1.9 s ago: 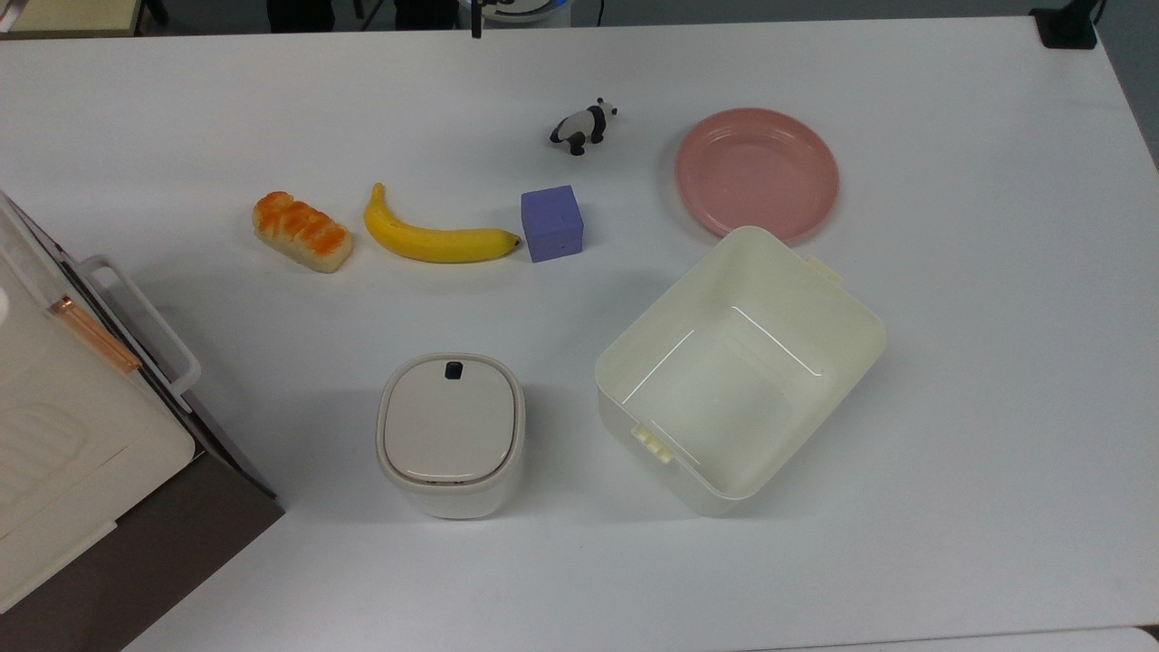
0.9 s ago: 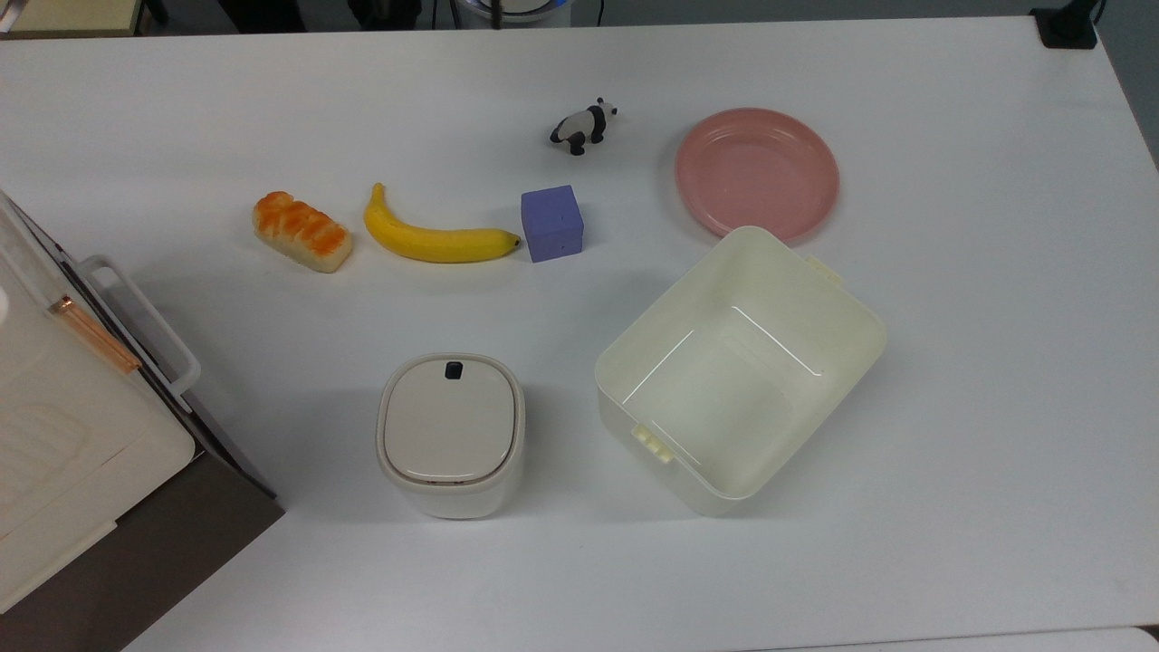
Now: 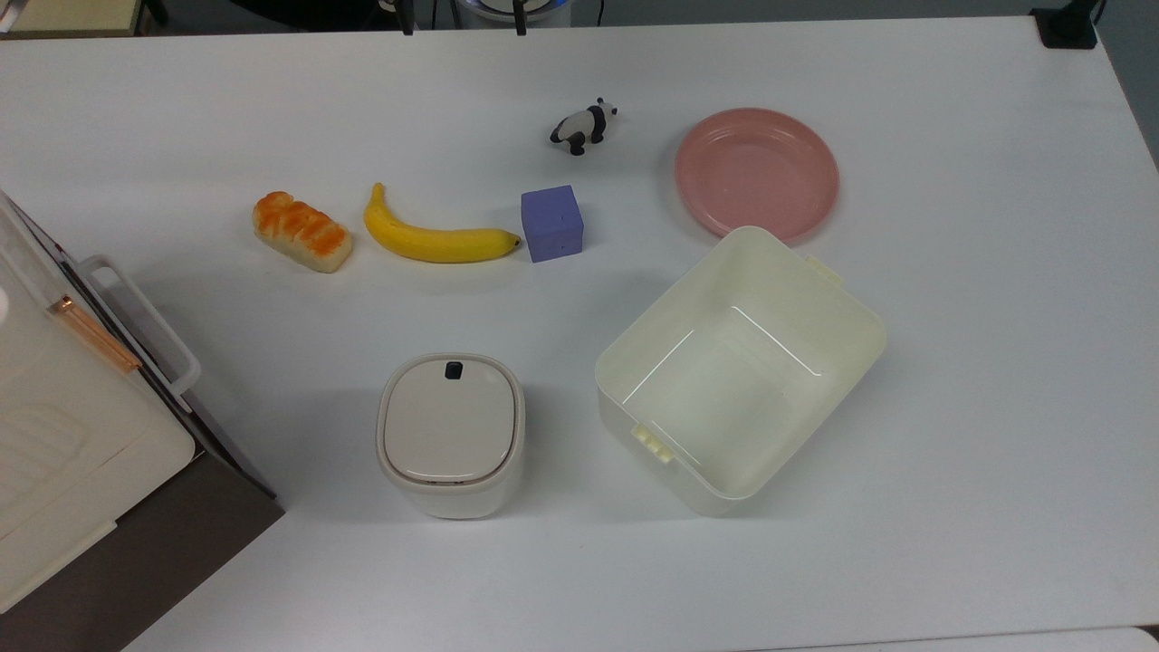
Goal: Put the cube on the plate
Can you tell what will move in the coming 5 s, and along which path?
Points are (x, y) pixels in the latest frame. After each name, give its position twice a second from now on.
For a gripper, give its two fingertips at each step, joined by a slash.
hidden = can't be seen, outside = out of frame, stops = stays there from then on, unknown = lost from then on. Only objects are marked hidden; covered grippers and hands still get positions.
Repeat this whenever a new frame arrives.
gripper: (416, 31)/(517, 32) (414, 26)/(514, 27) (409, 5)/(510, 7) outside outside outside (416, 41)/(515, 43) (470, 104)/(559, 102) (491, 162)/(568, 155) (506, 190)/(575, 181) (509, 198)/(570, 189)

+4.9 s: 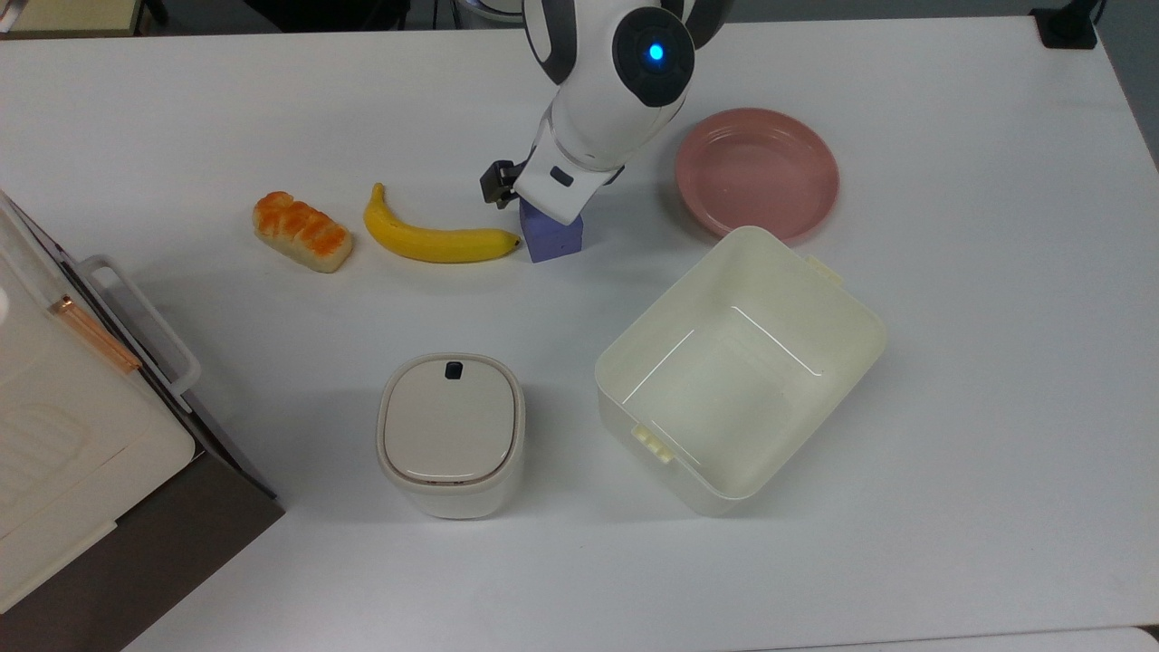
purple cube: (551, 225) (547, 226) (549, 226) (551, 232) (568, 228) (639, 192) (706, 165) (743, 153) (724, 136) stops
gripper: (505, 197)/(571, 187) (523, 199)/(560, 193) (528, 197)/(562, 194) (531, 198)/(565, 198) (536, 201)/(571, 201) (613, 156)/(647, 153) (703, 130)/(735, 127) (720, 126)/(758, 124) (712, 121)/(776, 119) (698, 117)/(767, 120) (562, 67)/(657, 80)

